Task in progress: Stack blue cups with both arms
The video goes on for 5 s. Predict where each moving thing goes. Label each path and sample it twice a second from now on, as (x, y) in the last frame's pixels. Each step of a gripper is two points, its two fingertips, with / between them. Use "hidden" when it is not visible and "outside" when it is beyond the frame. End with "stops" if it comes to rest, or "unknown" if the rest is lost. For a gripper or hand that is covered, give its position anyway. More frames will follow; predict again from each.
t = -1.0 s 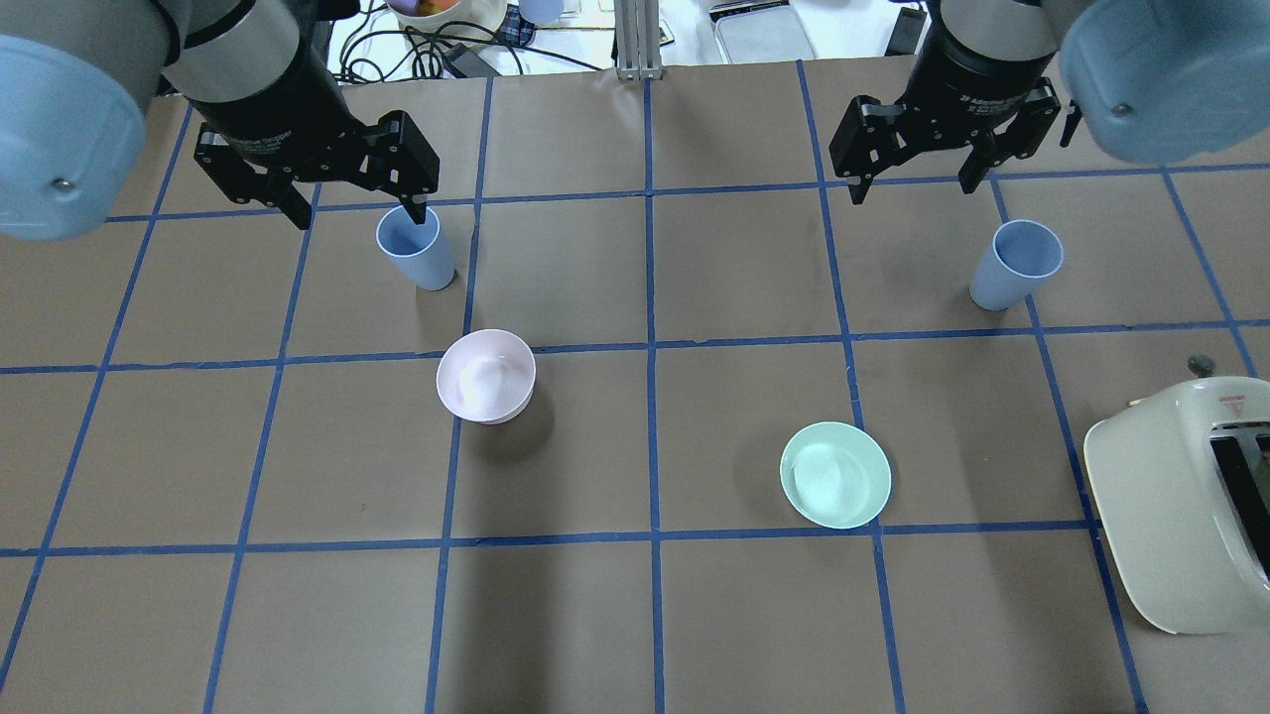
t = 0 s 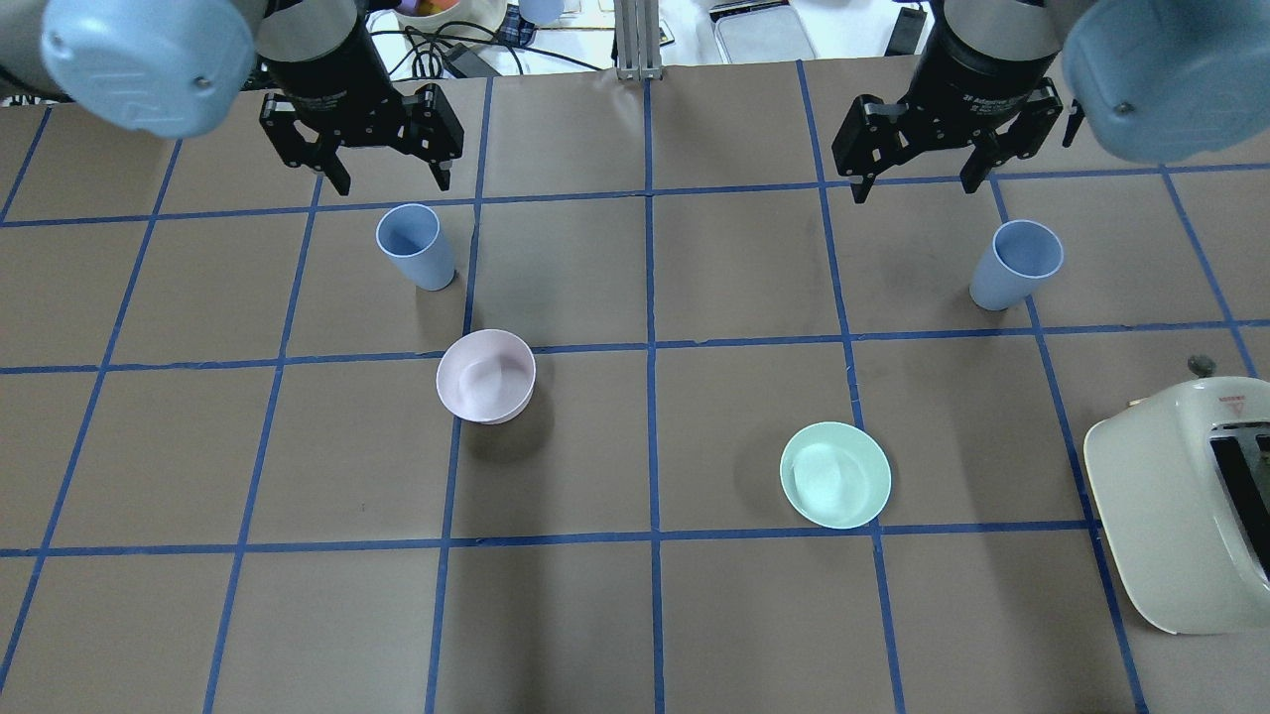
blue cup: (417, 246) (417, 246) (417, 247) (424, 245) (447, 230) (543, 234) (625, 255) (643, 264) stops
blue cup: (1016, 264) (1016, 264) (1016, 264) (1016, 264) (1016, 264) (1013, 261) (1009, 244) (1005, 233) (983, 215) (891, 163) (741, 159)
robot's left gripper: (352, 189)/(443, 183) (401, 185)/(475, 182) (417, 225)/(481, 223) (443, 239)/(457, 239) (462, 220)/(465, 220) (574, 214)/(577, 213) (657, 238)/(660, 238) (668, 254)/(677, 252) (615, 217)/(683, 202) (533, 142)/(627, 132) (470, 106)/(570, 95)
robot's right gripper: (861, 196)/(961, 187) (950, 195)/(1042, 189) (1032, 216)/(1110, 212) (1042, 243)/(1115, 243) (1027, 260)/(1077, 265) (1042, 268)/(1045, 268) (1041, 248)/(1045, 249) (1036, 241)/(1040, 241) (1032, 223)/(1036, 223) (933, 166)/(938, 167) (763, 158)/(767, 159)

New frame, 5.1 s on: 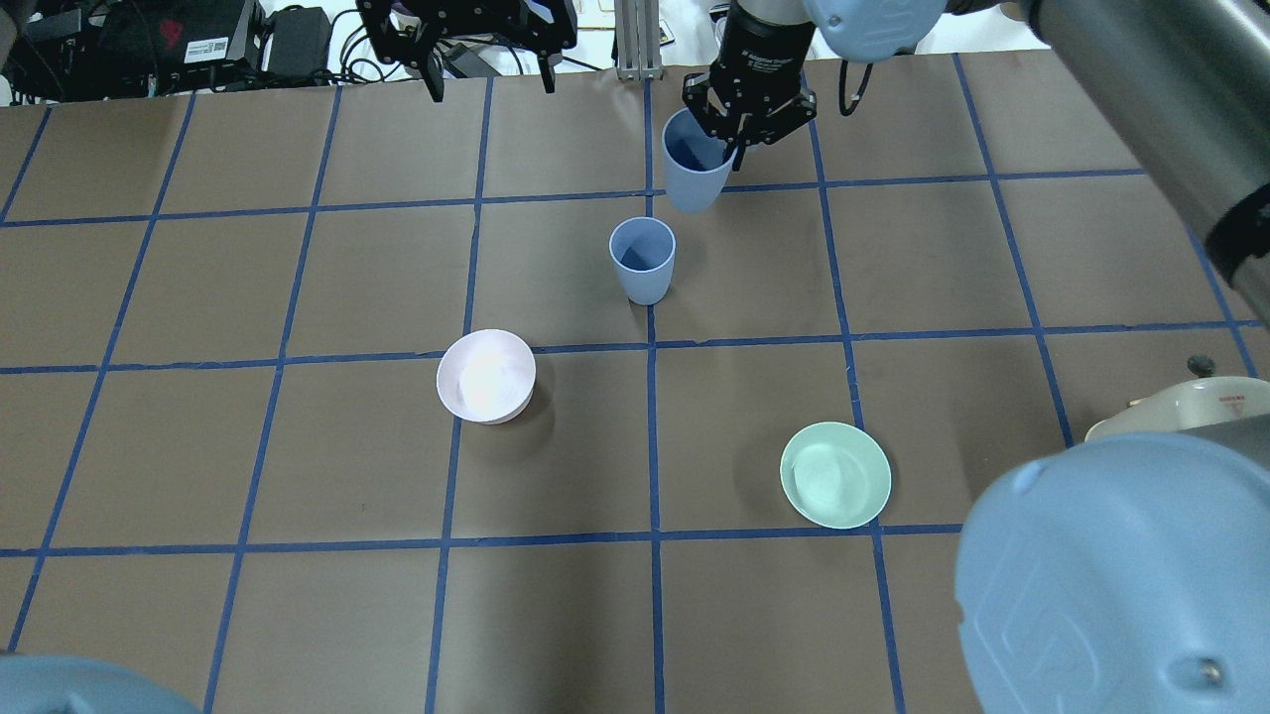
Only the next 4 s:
blue cup: (696, 161) (650, 186) (643, 199) (642, 210) (641, 219) (641, 227) stops
robot's left gripper: (446, 96)/(547, 87) (410, 83)/(512, 75) (403, 83)/(506, 75) (399, 87)/(502, 80) (398, 87)/(501, 80) (396, 86)/(498, 80) (385, 81)/(486, 82) (381, 140)/(479, 144) (373, 192)/(471, 197)
robot's right gripper: (731, 165)/(735, 166) (681, 189)/(685, 190) (669, 203)/(673, 204) (671, 213)/(675, 214) (666, 219)/(680, 221) (685, 164)/(755, 170) (805, 154)/(894, 139) (867, 216)/(963, 199) (865, 178)/(964, 163)

